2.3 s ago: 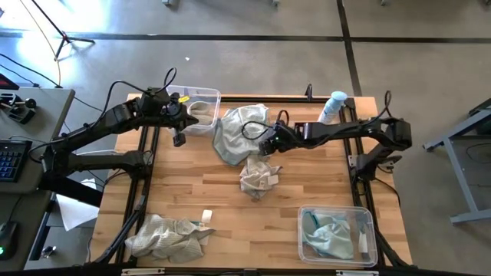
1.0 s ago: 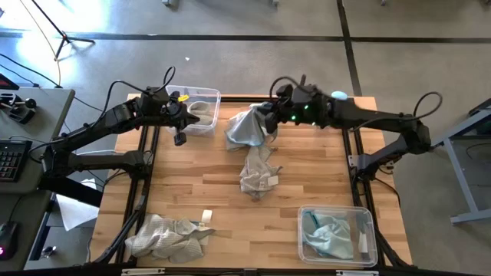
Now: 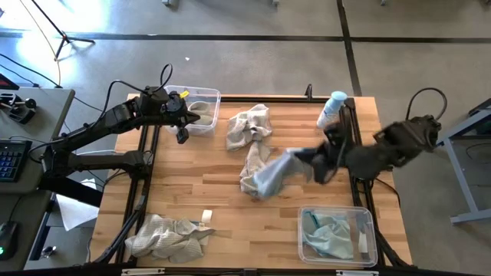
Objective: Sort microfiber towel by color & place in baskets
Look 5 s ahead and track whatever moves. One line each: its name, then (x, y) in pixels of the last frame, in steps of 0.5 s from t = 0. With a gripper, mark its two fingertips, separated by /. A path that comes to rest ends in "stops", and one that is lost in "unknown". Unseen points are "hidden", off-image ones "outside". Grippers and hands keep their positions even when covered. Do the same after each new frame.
light teal towel: (281, 172) (315, 215) (358, 240) (348, 230) (338, 234) (330, 233) (329, 234) (328, 235) stops
robot's right gripper: (296, 154)/(296, 154) (343, 228)/(343, 228) (421, 263)/(421, 263) (347, 233)/(347, 233) (365, 244)/(365, 244) (329, 237)/(329, 237) (337, 240)/(337, 240) (331, 241)/(331, 241) (324, 248)/(331, 247) (331, 247)/(340, 244) (325, 228)/(334, 226)

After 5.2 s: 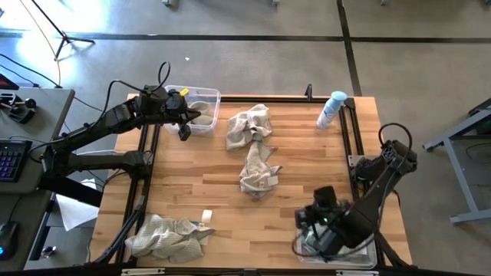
gray towel: (249, 127) (249, 127) (249, 127) (249, 127) (249, 127) (249, 127) (249, 128) (244, 120) (236, 107) (217, 89) (197, 84)
robot's left gripper: (200, 114)/(200, 114) (199, 112)/(201, 117) (199, 112)/(201, 117) (219, 120)/(222, 125) (245, 124)/(248, 128) (252, 130)/(255, 134) (248, 131)/(251, 134) (250, 130)/(250, 130) (243, 96)/(243, 96) (201, 57)/(201, 57) (173, 46)/(173, 46)
robot's right gripper: (305, 208)/(312, 207) (278, 176)/(279, 175) (273, 156)/(273, 156) (286, 153)/(286, 153) (296, 154)/(296, 154) stops

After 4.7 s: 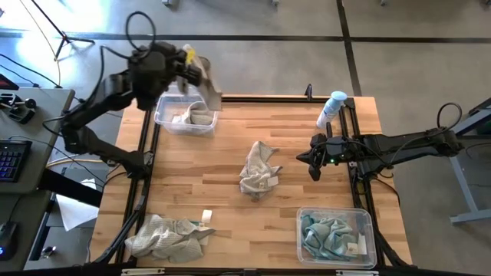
gray towel: (203, 79) (194, 91) (192, 105) (196, 110) stops
robot's left gripper: (185, 49)/(185, 49) (172, 56)/(172, 56) (183, 81)/(183, 81) (183, 103)/(183, 103) (190, 111)/(190, 111) (195, 117)/(195, 117) (196, 120)/(199, 121) (192, 109)/(199, 110) (191, 104)/(197, 105) (201, 116)/(204, 120) (203, 131)/(203, 131)
robot's right gripper: (296, 158)/(296, 158) (296, 158)/(296, 158) (296, 158)/(296, 158) (296, 158)/(296, 158) (296, 158)/(296, 158) (295, 158)/(296, 158) (295, 158)/(295, 158) (295, 158)/(295, 158) (295, 158)/(295, 158) (294, 155)/(294, 155) (269, 160)/(271, 156)

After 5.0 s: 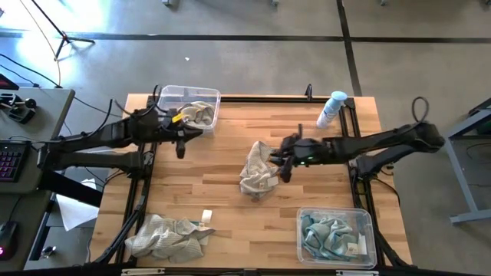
gray towel: (259, 171) (259, 171) (256, 168) (246, 154) (235, 140) (230, 132) (227, 127) (225, 123) (198, 106) (186, 103) (185, 109)
robot's left gripper: (203, 131)/(203, 131) (192, 136)/(192, 136) (186, 138)/(186, 138) (189, 132)/(190, 136) (212, 115)/(214, 127) (239, 122)/(239, 135) (238, 120)/(239, 131) (225, 107)/(225, 107) (196, 77)/(196, 77) (189, 91)/(189, 91) (192, 101)/(192, 102)
robot's right gripper: (269, 160)/(271, 156) (257, 173)/(259, 166) (254, 184)/(257, 177) (258, 170)/(259, 169) (250, 132)/(250, 132) (237, 124)/(238, 124) (236, 128)/(236, 128) (249, 136)/(253, 131) (251, 147)/(256, 141) (247, 157)/(252, 152) (246, 158)/(251, 153)

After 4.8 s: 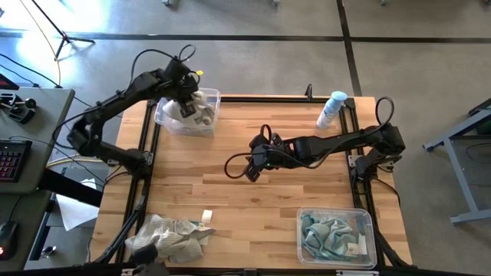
robot's left gripper: (191, 97)/(191, 97) (192, 110)/(194, 113) (190, 96)/(196, 101) (183, 109)/(190, 111) (184, 117)/(190, 119) (179, 105)/(186, 106) (185, 121)/(191, 123) (197, 166)/(201, 171) (190, 200)/(193, 207) (195, 223)/(196, 231) (189, 229)/(191, 236)
robot's right gripper: (246, 158)/(251, 153) (246, 158)/(251, 153) (247, 159)/(252, 153) (248, 159)/(252, 154) (248, 159)/(252, 154) (253, 158)/(256, 151) (259, 158)/(261, 152) (253, 175)/(255, 168) (247, 192)/(251, 186) (248, 200)/(252, 194) (249, 201)/(253, 196)

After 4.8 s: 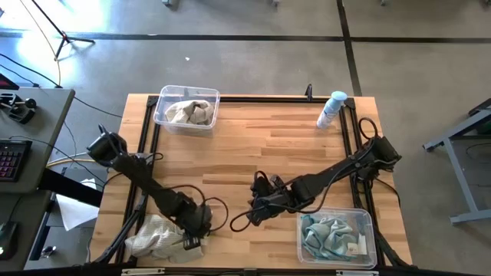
gray waffle towel: (169, 238) (171, 235) (179, 225) (180, 180) (182, 136) (182, 97) (192, 81) (192, 96) (191, 99) stops
robot's left gripper: (194, 226)/(195, 234) (184, 228)/(184, 229) (192, 210)/(192, 210) (189, 173)/(189, 173) (178, 113)/(178, 113) (167, 70)/(167, 70) (175, 50)/(175, 50) (180, 75)/(180, 75) (179, 93)/(179, 93) (176, 75)/(176, 75) (185, 96)/(185, 96)
robot's right gripper: (249, 202)/(253, 196) (249, 201)/(253, 195) (249, 200)/(253, 194) (251, 196)/(255, 191) (254, 190)/(254, 190) (251, 176)/(252, 176) (249, 169)/(249, 169) (251, 164)/(251, 164) (249, 163)/(249, 163) (247, 162)/(247, 162) (246, 160)/(246, 160)

